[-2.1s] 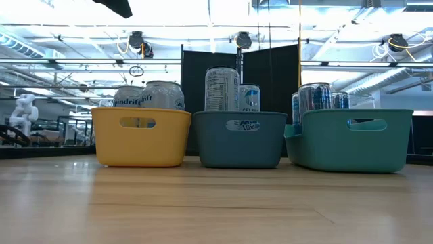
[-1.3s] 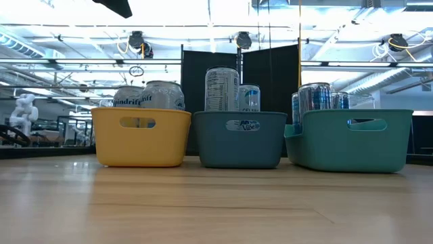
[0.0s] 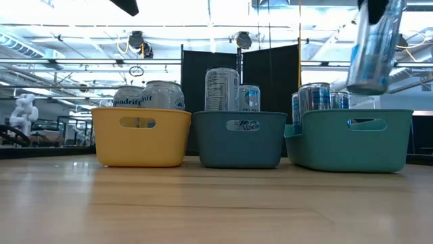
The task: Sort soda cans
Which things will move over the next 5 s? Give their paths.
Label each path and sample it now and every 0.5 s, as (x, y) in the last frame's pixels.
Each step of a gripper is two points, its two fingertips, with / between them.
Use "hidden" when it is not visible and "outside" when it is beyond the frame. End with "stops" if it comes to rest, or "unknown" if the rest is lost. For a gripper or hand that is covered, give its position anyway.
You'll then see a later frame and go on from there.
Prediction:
silver and blue slim can: (375, 46) (355, 91) (358, 121) (359, 121) (359, 122) (353, 123) stops
robot's left gripper: (135, 13)/outside (139, 13)/outside (139, 13)/outside (139, 13)/outside (139, 13)/outside (138, 13)/outside (138, 13)/outside (138, 14)/outside (138, 13)/outside (143, 8)/outside (145, 5)/outside
robot's right gripper: (371, 25)/(371, 36) (350, 72)/(353, 77) (350, 104)/(354, 106) (351, 105)/(356, 107) (350, 105)/(357, 107) (349, 105)/(358, 107) (345, 86)/(361, 94) (376, 34)/(403, 58) outside outside outside

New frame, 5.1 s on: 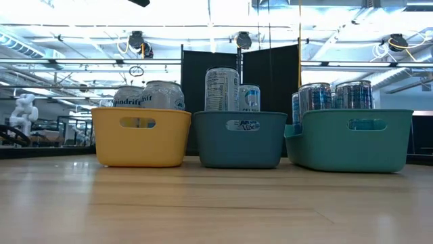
white Celsius can with blue band: hidden hidden (288, 1) (283, 22) (258, 72) (254, 110) (252, 120) stops
robot's left gripper: (147, 3)/outside (147, 3)/outside (147, 3)/outside (149, 6)/outside (153, 13)/outside (150, 16)/outside (151, 15)/outside (151, 15)/outside (155, 12)/outside (164, 16)/outside (127, 34)/(105, 10)
robot's right gripper: outside outside outside outside/(301, 12) (262, 52)/(275, 61) (257, 104)/(268, 107) (251, 104)/(267, 108) (257, 63)/(276, 76) outside/(347, 8) (373, 0)/(354, 39) (375, 17)/(353, 54)

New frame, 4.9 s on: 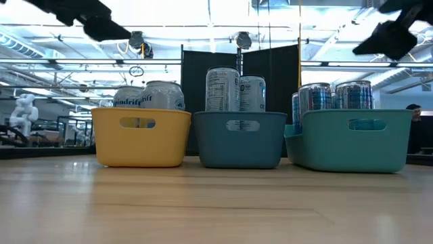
robot's left gripper: (133, 35)/(112, 12) (111, 52)/(87, 24) (115, 70)/(92, 49) (115, 70)/(92, 49) (117, 71)/(98, 52) (118, 75)/(114, 62) stops
robot's right gripper: (377, 10)/(353, 49) (380, 13)/(355, 51) (379, 7)/(356, 49) (379, 2)/(354, 44) outside/(343, 32) outside/(333, 23) (342, 20)/(322, 50) (354, 30)/(333, 57) (364, 39)/(338, 67) stops

